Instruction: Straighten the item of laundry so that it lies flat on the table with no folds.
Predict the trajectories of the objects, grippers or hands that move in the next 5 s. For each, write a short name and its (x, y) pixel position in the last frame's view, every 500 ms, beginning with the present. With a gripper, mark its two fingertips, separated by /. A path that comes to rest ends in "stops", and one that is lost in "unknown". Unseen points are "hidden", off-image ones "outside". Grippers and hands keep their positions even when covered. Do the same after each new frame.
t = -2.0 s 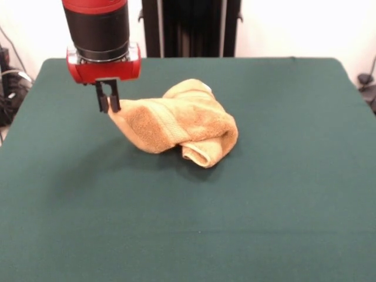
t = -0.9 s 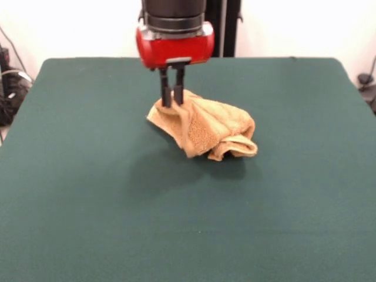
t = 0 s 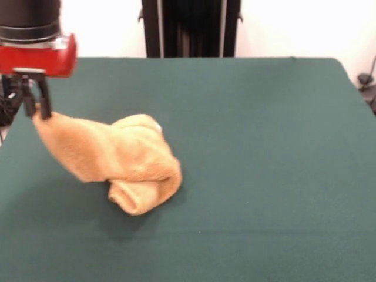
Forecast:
orange towel: (117, 159) (95, 166) (66, 162) (42, 164) (36, 158) (56, 156) (110, 178) (167, 199) (188, 200) (188, 195) (183, 201)
gripper: (79, 115)/(79, 115) (21, 119)/(21, 119) (12, 112)/(12, 112) outside outside outside (73, 29)/(73, 29) (202, 92)/(202, 92) (276, 121)/(276, 121) (275, 104)/(275, 104) (244, 99)/(244, 99)

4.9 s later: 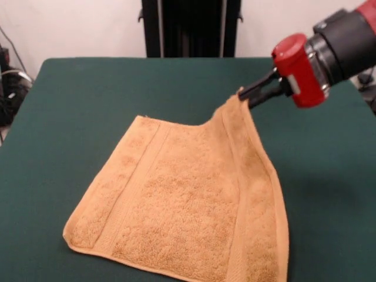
gripper: (244, 99)/(244, 99) (230, 143)/(230, 143) (224, 162)/(224, 162) (227, 167)/(227, 167) (245, 174)/(245, 174) (267, 171)/(267, 171) (269, 129)/(269, 129) (280, 133)/(280, 133) (294, 168)/(294, 168) (305, 175)/(290, 158) (307, 178)/(291, 161)

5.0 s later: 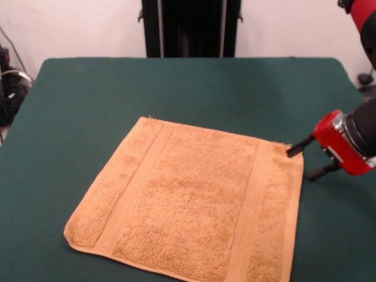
gripper: (307, 178)/(291, 161) (308, 176)/(292, 158) (307, 179)/(287, 162) (277, 173)/(253, 156) (244, 162)/(220, 145) (206, 153)/(205, 152) (193, 141)/(193, 141) (186, 126)/(186, 126) (187, 132)/(187, 132) (177, 140)/(177, 140) (165, 153)/(165, 153)

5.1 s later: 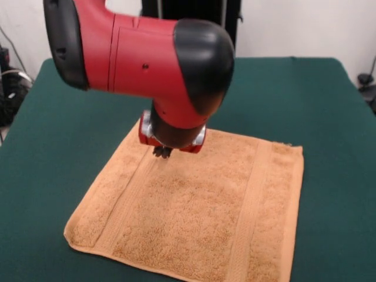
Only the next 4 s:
orange towel: (190, 200) (190, 200) (187, 200) (178, 199) (161, 194) stops
gripper: (163, 156)/(163, 156) (160, 159)/(160, 159) (157, 160)/(157, 160) (145, 160)/(145, 160) (107, 151)/(107, 151) (87, 152)/(87, 152) (80, 161)/(80, 161) (59, 140)/(59, 140) (65, 141)/(65, 141)

